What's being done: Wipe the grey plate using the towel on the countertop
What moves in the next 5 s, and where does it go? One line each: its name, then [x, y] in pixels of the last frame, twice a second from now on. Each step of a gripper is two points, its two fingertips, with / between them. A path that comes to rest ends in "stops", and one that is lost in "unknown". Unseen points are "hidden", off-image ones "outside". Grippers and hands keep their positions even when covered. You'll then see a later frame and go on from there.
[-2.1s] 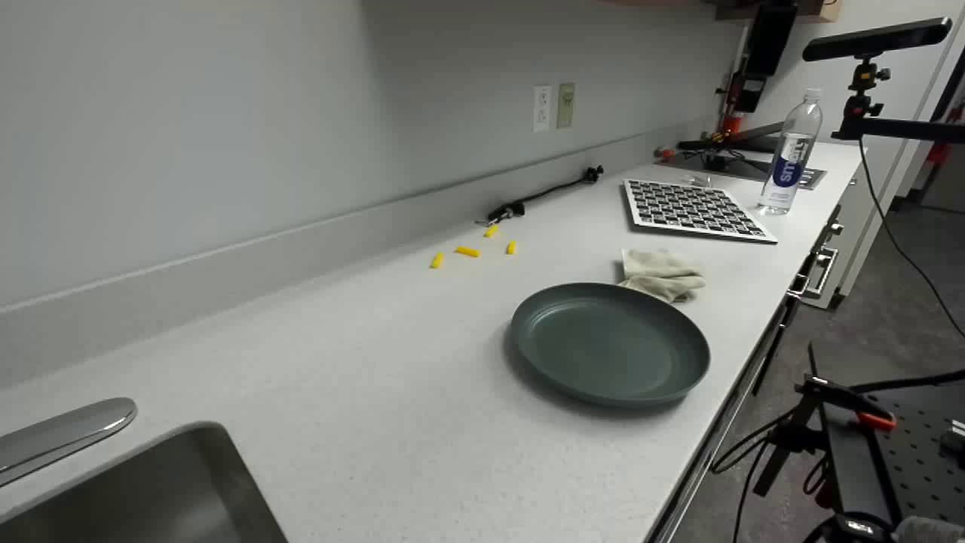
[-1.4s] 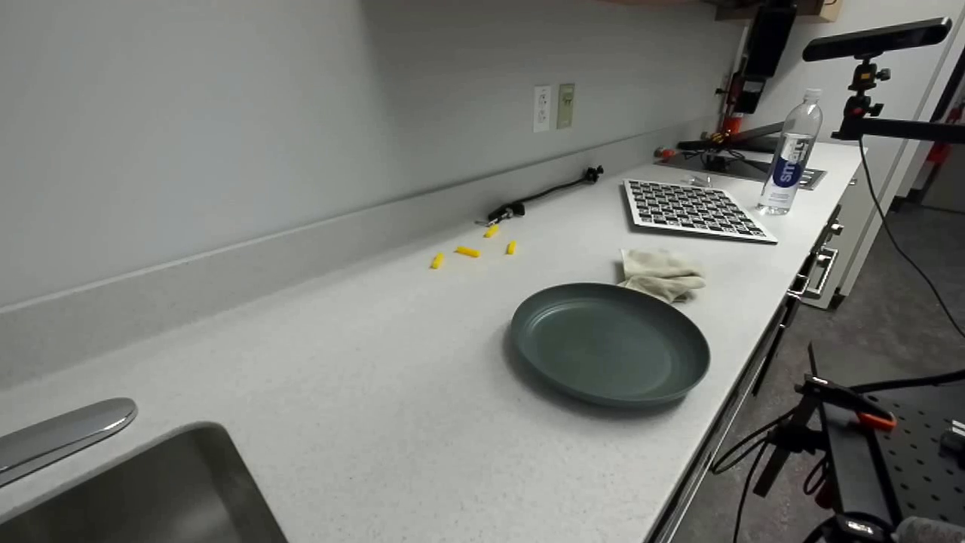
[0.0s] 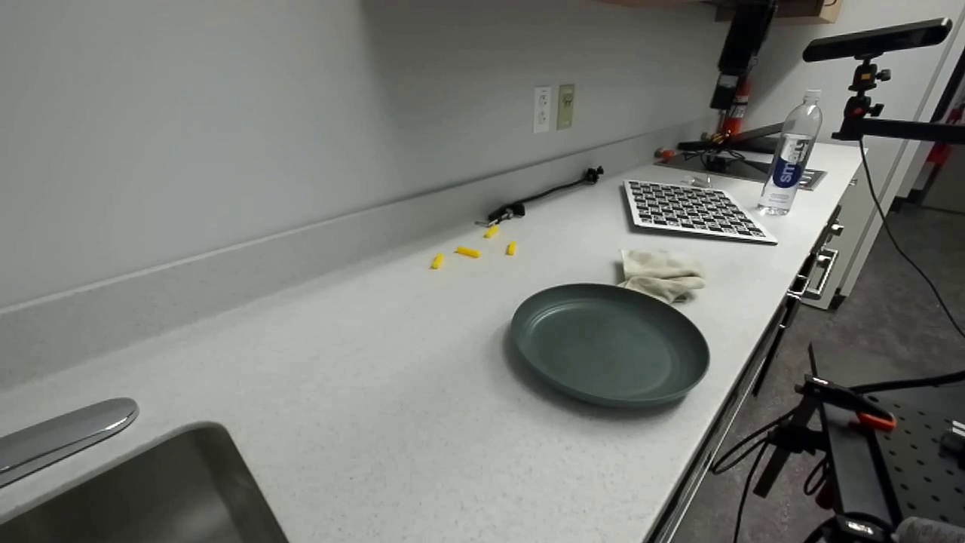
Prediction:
off-white towel: [660, 276] [660, 276] [660, 276] [660, 276] [660, 276] [659, 276] [658, 276] [657, 275] [652, 270] [624, 246] [608, 255]
gripper: [732, 87]/[720, 106] [684, 88]/[665, 106] [691, 105]/[672, 125] [714, 183]/[697, 208] [700, 213]/[676, 238] [700, 228]/[676, 253] [680, 255]/[655, 280] [666, 269]/[650, 283] [654, 263]/[650, 267] [626, 220]/[623, 223] [601, 239]/[598, 241]

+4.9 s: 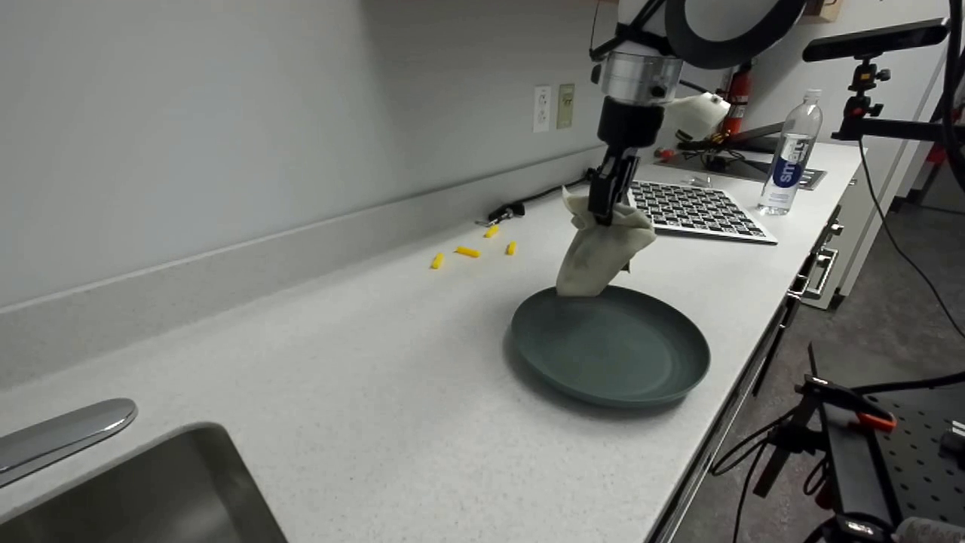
off-white towel: [602, 244] [625, 283] [648, 321] [645, 335] [624, 332] [603, 330] [624, 324] [646, 296] [609, 302] [629, 304] [650, 288]
grey plate: [609, 344] [611, 343] [613, 343] [613, 340] [613, 335] [612, 330] [624, 324] [633, 311] [630, 311] [633, 309] [636, 303]
gripper: [605, 224]/[602, 227] [604, 288]/[603, 291] [631, 328]/[631, 332] [651, 304]/[651, 309] [604, 295]/[602, 300] [587, 312]/[585, 316] [622, 310]/[621, 314] [641, 282]/[640, 287] [607, 286]/[605, 290] [624, 300]/[623, 304] [659, 266]/[657, 271]

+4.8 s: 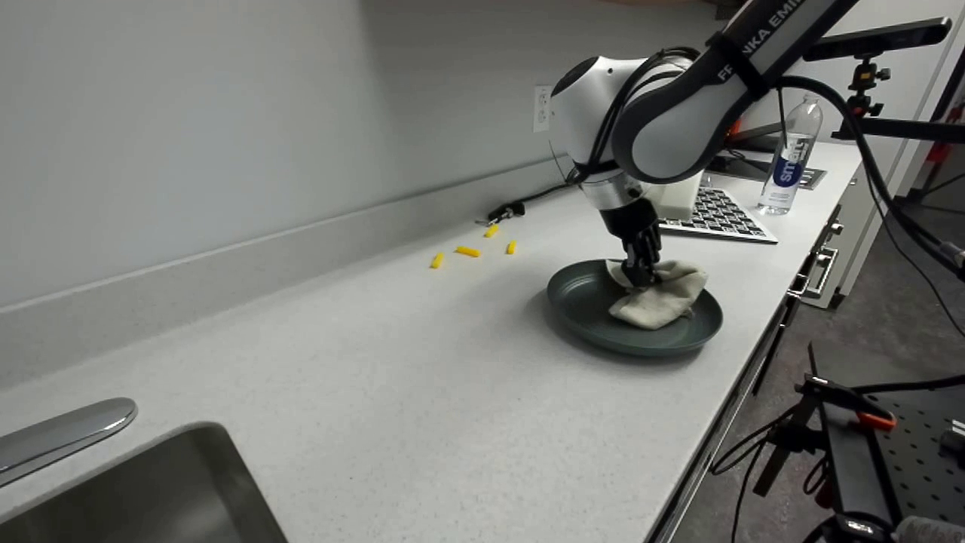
off-white towel: [657, 293] [639, 280] [623, 295] [646, 288] [674, 278] [637, 277] [631, 295] [661, 300] [652, 283] [628, 290] [643, 300]
gripper: [656, 279]/[655, 284] [639, 264]/[637, 269] [616, 286]/[614, 290] [656, 281]/[655, 285] [665, 258]/[664, 262] [631, 257]/[629, 261] [625, 288]/[623, 291] [661, 290]/[660, 294] [650, 264]/[648, 268] [617, 276]/[614, 280] [633, 295]/[630, 299]

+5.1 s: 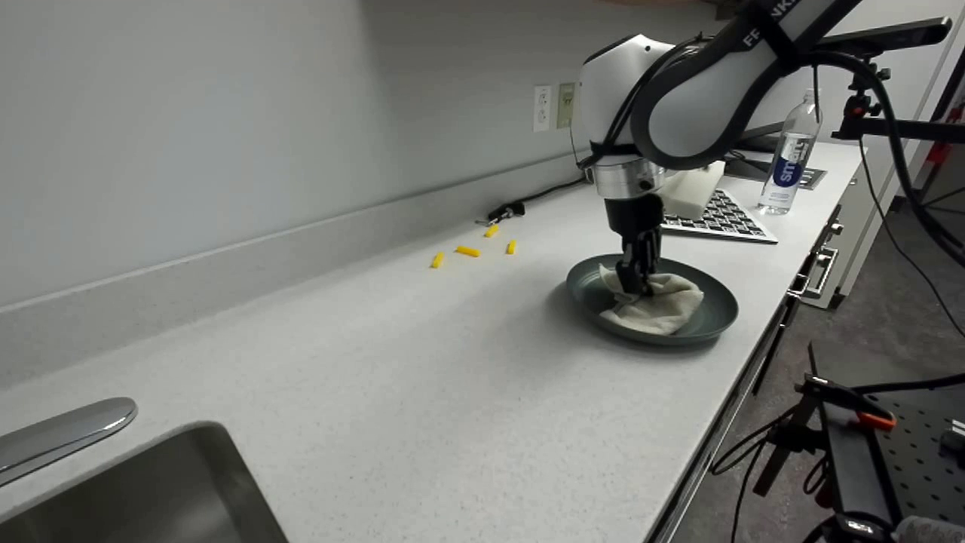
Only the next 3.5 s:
off-white towel: [653, 302] [659, 279] [608, 264] [557, 257] [529, 304] [516, 329] stops
gripper: [648, 294]/[646, 298] [659, 264]/[657, 268] [599, 244]/[596, 248] [552, 230]/[549, 234] [538, 252]/[532, 260] [576, 252]/[566, 276] [643, 224]/[637, 251] [691, 191]/[683, 213]

